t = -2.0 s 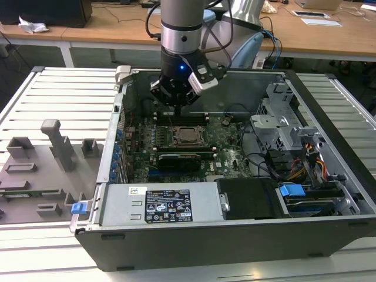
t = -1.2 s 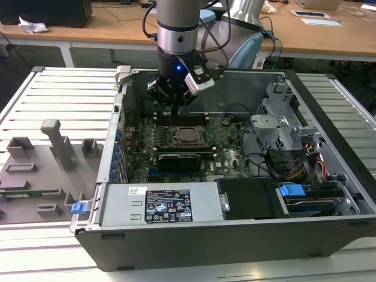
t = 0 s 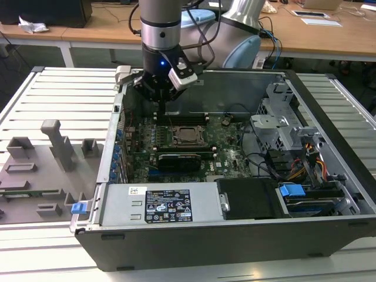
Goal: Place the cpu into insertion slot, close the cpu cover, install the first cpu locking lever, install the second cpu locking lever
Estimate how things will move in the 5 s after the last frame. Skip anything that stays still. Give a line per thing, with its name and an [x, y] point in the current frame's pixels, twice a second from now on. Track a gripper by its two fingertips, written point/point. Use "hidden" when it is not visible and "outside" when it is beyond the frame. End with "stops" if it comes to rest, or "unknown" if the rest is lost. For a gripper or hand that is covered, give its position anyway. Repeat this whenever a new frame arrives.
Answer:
first metal CPU locking lever: [171, 122] [171, 122] [173, 121] [177, 120] [183, 121] stops
gripper: [162, 114]/[162, 114] [164, 112]/[164, 112] [169, 112]/[169, 112] [175, 112]/[175, 112] [176, 113]/[176, 113] [180, 113]/[180, 113] [181, 116]/[181, 116] [183, 117]/[182, 117] [184, 118]/[184, 118] [185, 118]/[185, 118] [187, 119]/[187, 119]

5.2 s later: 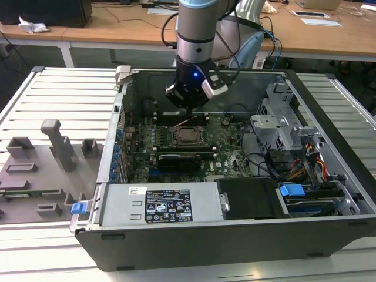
gripper: [188, 119]/[188, 119] [189, 119]/[189, 119] [190, 120]/[190, 120] [191, 121]/[191, 121] [192, 123]/[192, 123] stops

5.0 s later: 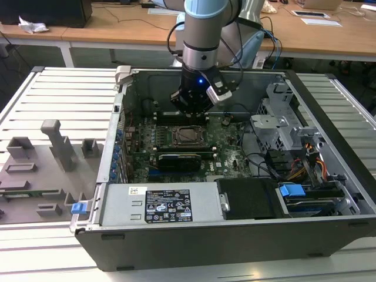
gripper: [192, 125]/[192, 125] [193, 123]/[192, 123] [193, 124]/[193, 124] [193, 125]/[193, 125] [193, 127]/[193, 127] [194, 130]/[193, 130] [194, 128]/[193, 128] [194, 125]/[194, 125] [194, 128]/[194, 128] [194, 131]/[194, 131] [195, 135]/[194, 135]

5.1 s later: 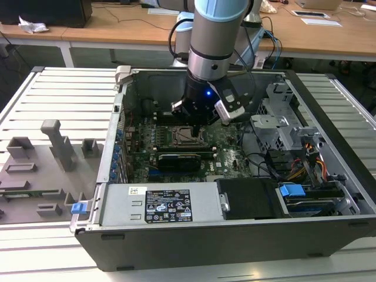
gripper: [195, 136]/[195, 136] [195, 138]/[194, 138] [192, 138]/[192, 138] [186, 138]/[186, 138] [186, 139]/[185, 139] [184, 139]/[184, 139] [181, 142]/[181, 142] [180, 144]/[180, 144] [180, 145]/[179, 145] [178, 146]/[178, 146] [175, 146]/[175, 146]

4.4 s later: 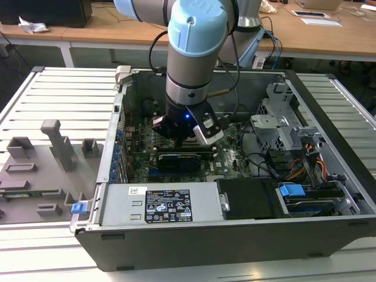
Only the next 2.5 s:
gripper: [179, 146]/[178, 146] [175, 146]/[175, 146] [174, 148]/[173, 148] [173, 148]/[173, 148] [172, 147]/[172, 147] [171, 146]/[170, 146]

